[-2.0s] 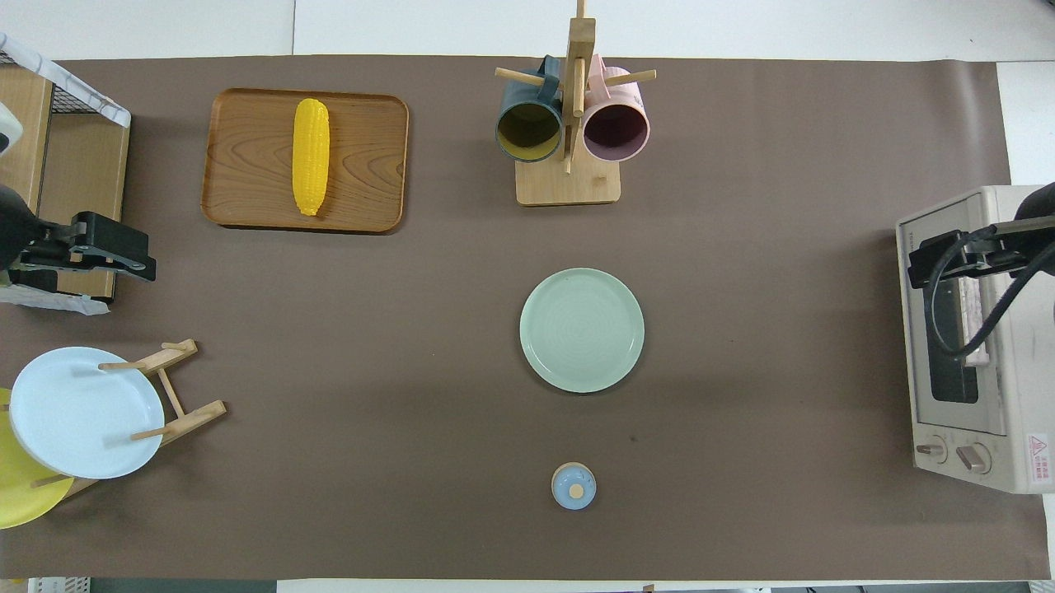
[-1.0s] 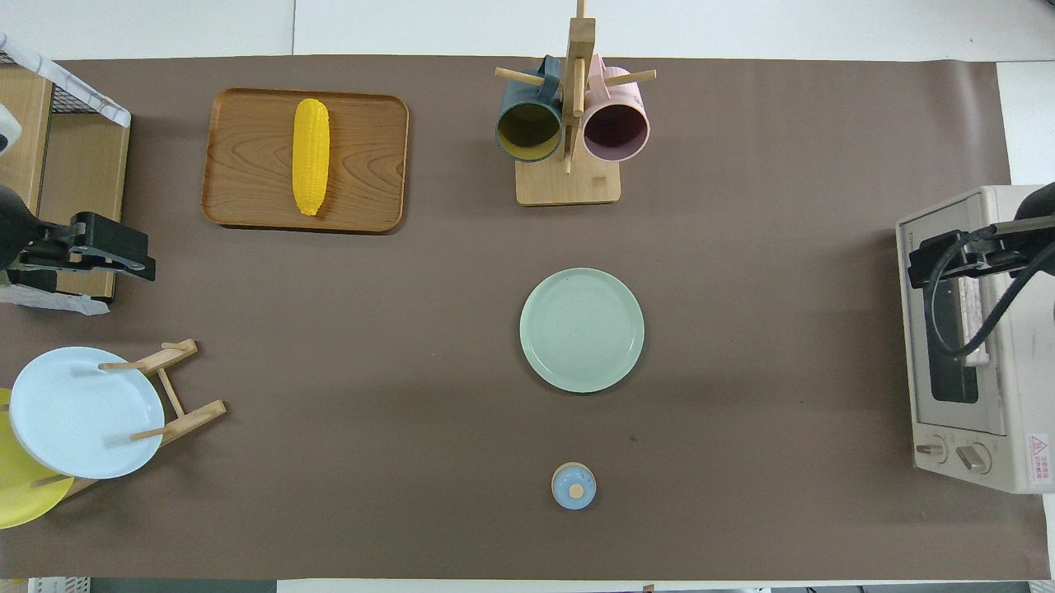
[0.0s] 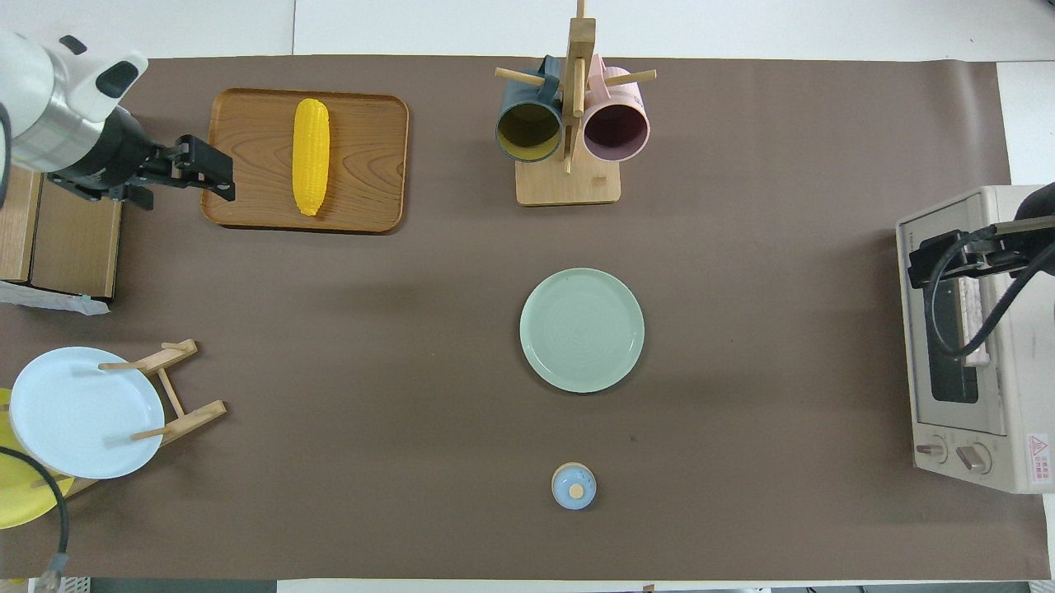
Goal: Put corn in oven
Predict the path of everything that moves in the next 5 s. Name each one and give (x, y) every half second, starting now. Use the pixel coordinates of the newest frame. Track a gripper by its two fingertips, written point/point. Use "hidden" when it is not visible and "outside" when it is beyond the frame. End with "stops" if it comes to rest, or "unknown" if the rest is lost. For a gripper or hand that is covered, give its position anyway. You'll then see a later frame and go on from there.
yellow corn cob: (310, 156) (310, 156) (310, 156) (310, 156) (310, 156) (304, 152) (299, 148) (290, 174) (396, 312) (523, 374) (574, 354)
robot's left gripper: (220, 188)/(143, 198) (309, 145)/(245, 151) (319, 129)/(260, 131) (322, 130)/(264, 130) (330, 134)/(273, 132) (332, 140)/(277, 137) (322, 138)/(289, 136) (301, 142)/(262, 149) (410, 292)/(367, 303) (541, 347)/(502, 356) (591, 313)/(555, 322)

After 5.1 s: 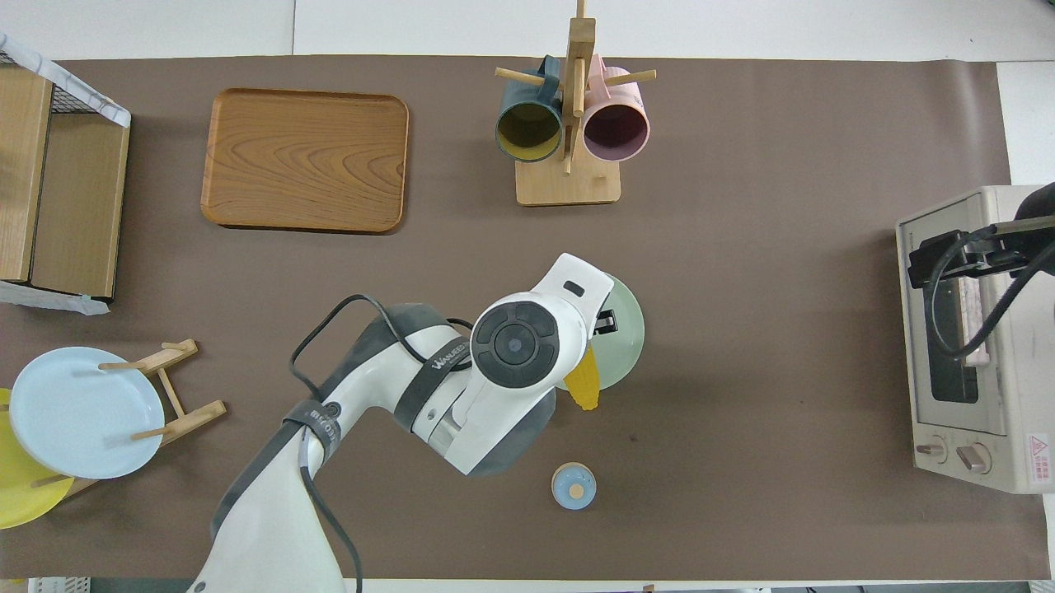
yellow corn cob: (579, 349) (591, 326) stops
oven door with glass window: (949, 316) (949, 316) (949, 316) (949, 316) (949, 316) (949, 316) (927, 316) (899, 316) (860, 321) stops
robot's left gripper: (595, 308)/(559, 317) (602, 296)/(568, 306) (607, 294)/(551, 311) (527, 251)/(465, 270) (323, 225)/(249, 243) (177, 267)/(93, 276) (164, 303)/(76, 308) (158, 267)/(67, 272) (167, 269)/(78, 273) (167, 276)/(76, 280) (166, 278)/(76, 282)
robot's right gripper: (1012, 267)/(919, 277) (1029, 274)/(967, 278) (953, 290)/(953, 290) (958, 304)/(957, 305) (979, 308)/(979, 308) (977, 311)/(977, 311) (924, 310)/(923, 310) (847, 304)/(847, 304) (800, 305)/(800, 305) (791, 300)/(790, 300) (742, 285)/(741, 285)

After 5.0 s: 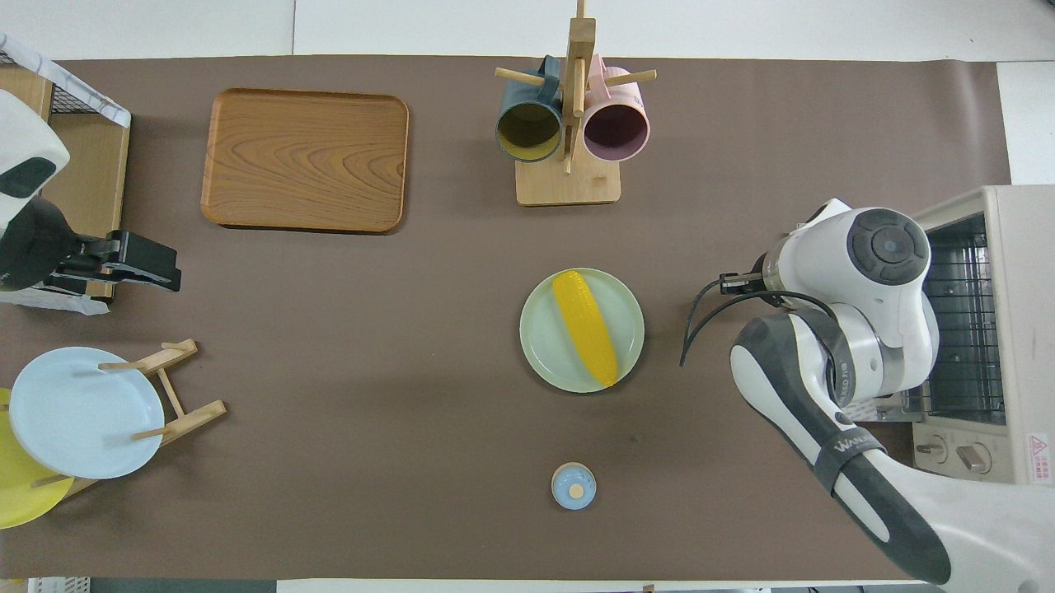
yellow corn cob: (585, 328) (585, 328) (585, 328) (585, 328) (585, 328) (585, 328) (588, 328) (631, 329) hidden hidden hidden
pale green plate: (582, 329) (582, 329) (582, 329) (582, 329) (582, 329) (582, 329) (584, 330) (623, 331) hidden hidden hidden
robot's right gripper: (742, 285)/(741, 285) (738, 290)/(704, 294) (645, 311)/(578, 321) (562, 319)/(500, 328) (538, 335)/(497, 342) (540, 346)/(514, 351) (539, 352)/(535, 352) (574, 340)/(573, 340) (718, 300)/(716, 301) (860, 320)/(858, 320) (921, 330)/(919, 330)

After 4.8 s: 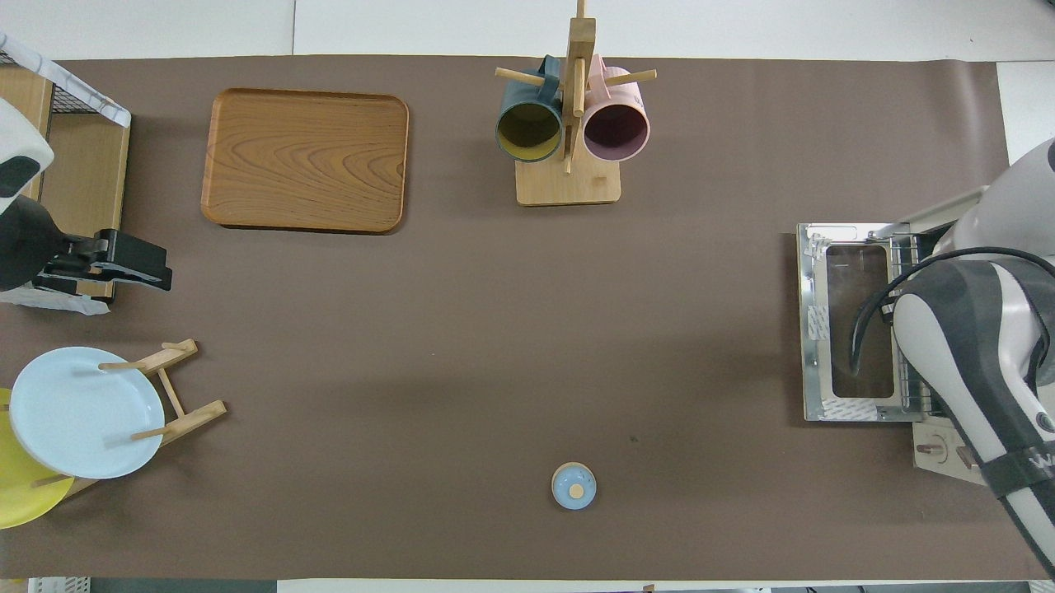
robot's right gripper: (919, 328)/(917, 328) (914, 331)/(912, 331) (907, 331)/(905, 332) (909, 330)/(900, 332) (912, 326)/(884, 332) (816, 304)/(816, 304) (779, 310)/(778, 310) (786, 319)/(785, 319) (794, 324)/(794, 324) (809, 323)/(809, 323) (875, 318)/(875, 318)

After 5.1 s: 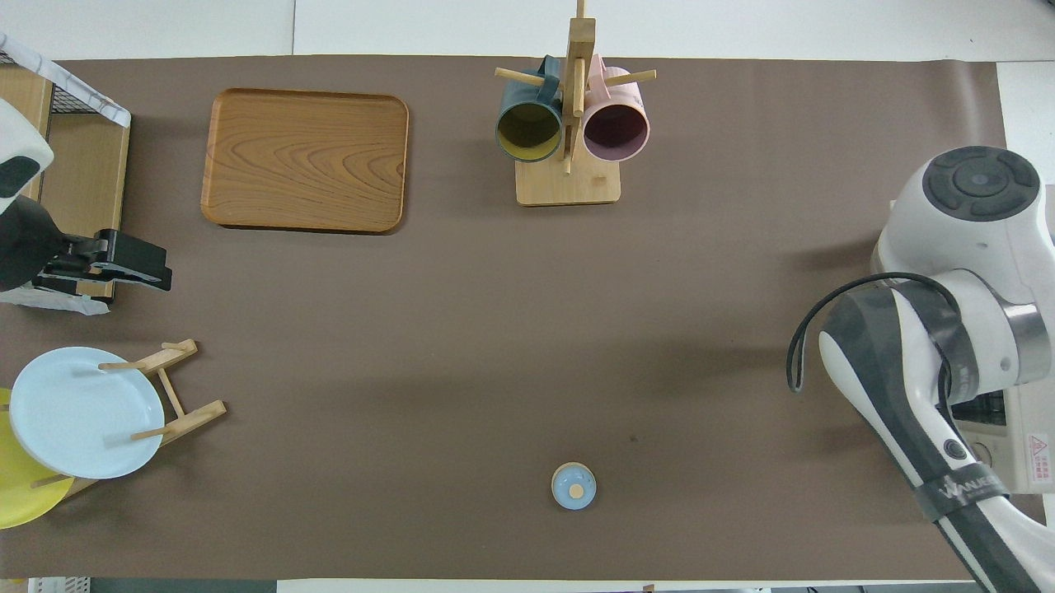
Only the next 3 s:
robot's right gripper: (888, 317)/(887, 318) (982, 316)/(982, 316) (984, 311)/(982, 311) (1008, 285)/(968, 292) (1025, 276)/(939, 290) (1003, 269)/(912, 282) (1018, 269)/(928, 278)

